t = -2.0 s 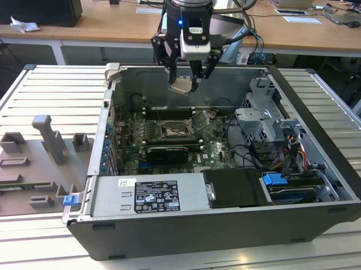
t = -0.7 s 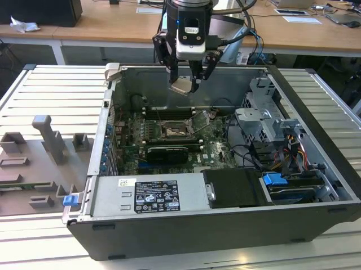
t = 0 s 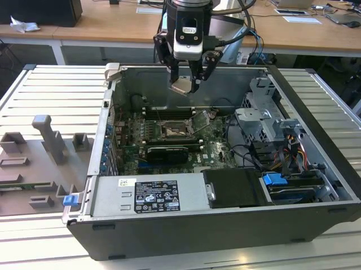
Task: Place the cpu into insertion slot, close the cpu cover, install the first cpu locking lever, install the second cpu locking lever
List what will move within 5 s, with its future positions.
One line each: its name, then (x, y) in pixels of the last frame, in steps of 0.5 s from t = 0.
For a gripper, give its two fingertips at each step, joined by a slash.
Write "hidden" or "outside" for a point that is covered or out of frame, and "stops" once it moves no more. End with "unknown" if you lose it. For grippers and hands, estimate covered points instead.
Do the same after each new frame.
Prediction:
gripper: (194, 100)/(177, 92) (194, 101)/(177, 93) (195, 103)/(179, 93) (194, 104)/(180, 94) (194, 105)/(181, 94) (194, 106)/(181, 95) (194, 106)/(181, 95) (194, 107)/(181, 96) stops

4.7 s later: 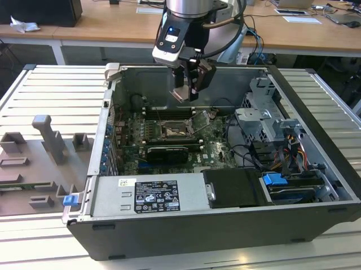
silver square CPU: (182, 93) (182, 94) (182, 95) (181, 96) (181, 97) (181, 100) (181, 103) (181, 104) (181, 105) (181, 107) (181, 109)
gripper: (193, 109)/(181, 98) (193, 110)/(181, 99) (193, 111)/(181, 100) (193, 113)/(181, 101) (193, 114)/(181, 102) (192, 116)/(181, 104) (192, 119)/(181, 107) (191, 121)/(181, 109) stops

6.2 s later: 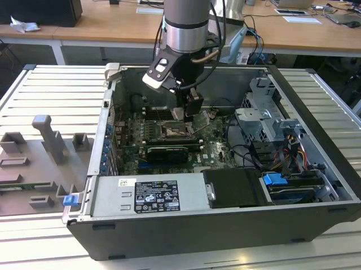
silver square CPU: (180, 113) (180, 114) (180, 115) (180, 117) (180, 118) (180, 119) (179, 121) (179, 122) (179, 122) (178, 123) (177, 124)
gripper: (189, 130)/(183, 117) (189, 133)/(183, 120) (189, 134)/(183, 121) (188, 134)/(183, 122) (188, 135)/(183, 122) (188, 137)/(183, 124) (187, 138)/(182, 125) (186, 138)/(182, 125) (185, 138)/(181, 125) (183, 139)/(180, 127) (181, 140)/(178, 128)

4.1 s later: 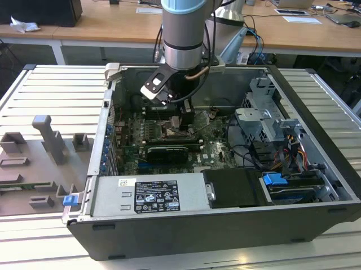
silver square CPU: (179, 122) (178, 123) (177, 125) (176, 125) (176, 126) (176, 126) stops
gripper: (185, 138)/(181, 126) (183, 140)/(180, 127) (181, 140)/(178, 128) (181, 141)/(179, 128) (181, 141)/(179, 128) (180, 141)/(179, 128) (180, 142)/(178, 129) (180, 143)/(178, 131) stops

